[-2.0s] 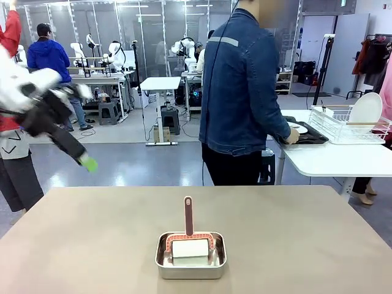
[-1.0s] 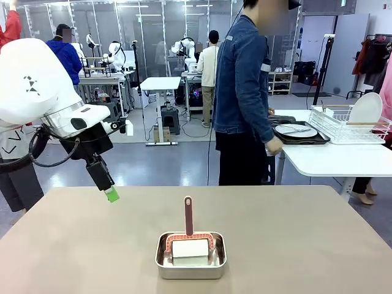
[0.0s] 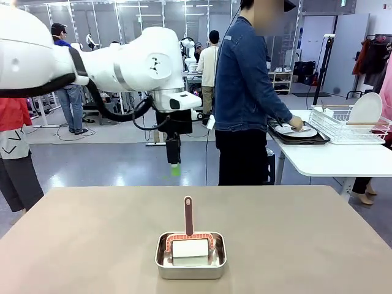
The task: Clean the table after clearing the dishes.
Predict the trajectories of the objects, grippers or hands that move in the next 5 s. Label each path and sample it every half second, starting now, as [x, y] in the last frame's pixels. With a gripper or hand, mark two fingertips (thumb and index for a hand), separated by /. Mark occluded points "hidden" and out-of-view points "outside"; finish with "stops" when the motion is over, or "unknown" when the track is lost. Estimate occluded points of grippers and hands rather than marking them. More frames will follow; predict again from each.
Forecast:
pink lint roller: [190, 238] [190, 238] [190, 238] [190, 238] [190, 238] [190, 239] [190, 237] [186, 217] [148, 192] [123, 199] [125, 202]
dark gray cloth: [280, 119] hidden [285, 94] [289, 99] [291, 94] [290, 97] [288, 97] [276, 99] [272, 102] [273, 103] [275, 109]
metal spoon: [298, 131] [296, 131] [294, 95] [296, 94] [295, 90] [293, 91] [293, 92] [300, 92] [321, 94] [324, 105] [325, 108]
hand on the left: [301, 126]/[299, 130] [296, 131]/[292, 135] [298, 106]/[300, 110] [290, 98]/[290, 103] [289, 93]/[290, 97] [286, 94]/[287, 99] [286, 93]/[287, 98] [300, 92]/[302, 95] [324, 85]/[325, 90] [316, 94]/[317, 99] [302, 106]/[301, 111]
robot's left gripper: [176, 175]/[178, 163] [185, 193]/[186, 182] [188, 207]/[189, 197] [191, 217]/[192, 208] [189, 225]/[189, 219] [188, 225]/[189, 222] [189, 223]/[189, 221] [187, 198]/[186, 196] [136, 179]/[132, 179] [114, 190]/[109, 192] [115, 189]/[110, 192]

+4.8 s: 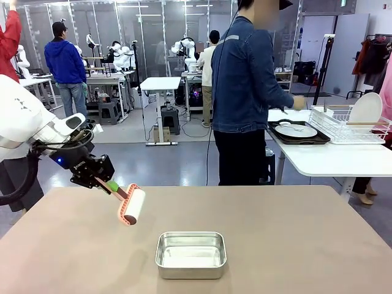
pink lint roller: [125, 199] [125, 205] [122, 211] [115, 218] [98, 219] [67, 220] [38, 222] [13, 221] [2, 216] stops
dark gray cloth: [276, 105] [275, 115] [280, 118] [295, 110] [296, 107] [291, 105] [291, 103] [291, 104] [287, 106] hidden hidden
metal fork: [292, 128] [293, 128] [295, 122] [296, 107] [298, 100] [294, 100] [296, 98] [295, 97] [298, 96] [315, 96] [324, 104]
hand on the left: [304, 100]/[304, 105] [298, 114]/[296, 119] [295, 117]/[292, 122] [295, 103]/[295, 108] [292, 96]/[292, 100] [290, 97]/[290, 102] [292, 94]/[293, 99] [292, 92]/[292, 97] [296, 94]/[297, 99] [317, 91]/[317, 96] [326, 94]/[325, 100]
robot's left gripper: [116, 189]/[111, 191] [114, 193]/[111, 196] [111, 203]/[108, 207] [102, 211]/[100, 214] [85, 213]/[83, 217] [54, 214]/[52, 219] [25, 215]/[22, 220] outside outside outside outside

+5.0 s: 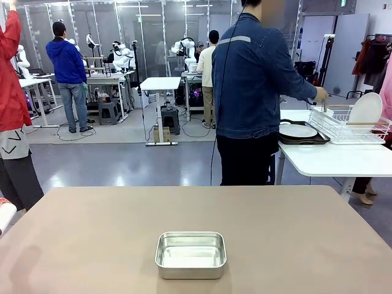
pink lint roller: [1, 216] [4, 203] [46, 174] [108, 190] [128, 201] [143, 211] [177, 222] [185, 228] [186, 232] [187, 235] [187, 236]
white plate: [296, 130] [296, 130] [296, 130] [295, 130] [288, 117] [297, 111] [296, 110] [297, 109] [299, 109] [306, 108] [332, 103]
dark gray cloth: hidden hidden hidden hidden [293, 102] [293, 103] [304, 102] [307, 102] [308, 102] [306, 104] [295, 111]
hand on the left: [326, 94]/[325, 100] [325, 90]/[324, 96] [307, 124]/[304, 129] [302, 132]/[299, 137] [294, 117]/[292, 123] [298, 110]/[297, 116] [294, 109]/[292, 115] [295, 107]/[293, 114] [297, 105]/[296, 112] [305, 102]/[303, 110] [335, 96]/[332, 104]
robot's left gripper: outside outside [36, 156]/[32, 153] [109, 180]/[108, 175] [128, 195]/[129, 188] [134, 199]/[135, 193] [176, 212]/[176, 207] [195, 216]/[196, 211] [190, 222]/[191, 218] [185, 222]/[186, 219] [185, 221]/[186, 210]

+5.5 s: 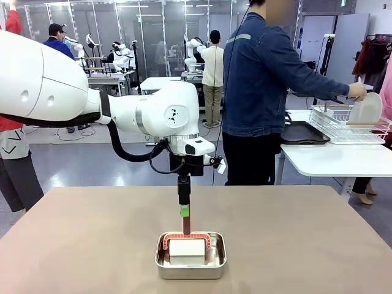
white plate: [358, 99] [353, 110] [356, 112] stops
dark gray cloth: [284, 118] [279, 118] stops
hand on the left: [364, 89]/[361, 99] [365, 92]/[363, 102] [354, 107]/[353, 114] [305, 135]/[303, 141] [276, 146]/[272, 152] [263, 148]/[258, 154] [235, 154]/[230, 160] [169, 163]/[167, 171] [157, 164]/[155, 171] [159, 169]/[156, 177] [171, 176]/[168, 183]
hand on the right: outside outside outside outside outside outside outside [222, 164]/[224, 169] [219, 169]/[221, 174] [225, 178]/[228, 183] [238, 182]/[241, 186]
robot's left gripper: [185, 216]/[186, 202] [185, 215]/[186, 201] [185, 215]/[186, 201] [185, 214]/[186, 200] [145, 160]/[143, 161] [46, 175]/[49, 184] outside stops

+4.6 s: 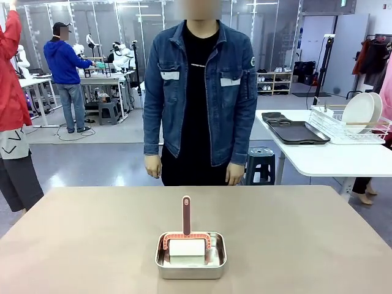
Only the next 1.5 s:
hand on the left: [160, 171]/[157, 178] [173, 177]/[170, 184] [159, 180]/[156, 187] [149, 181]/[146, 187]
hand on the right: [227, 180]/[230, 185] [241, 182]/[244, 187] [224, 183]/[227, 188] [217, 183]/[221, 188]

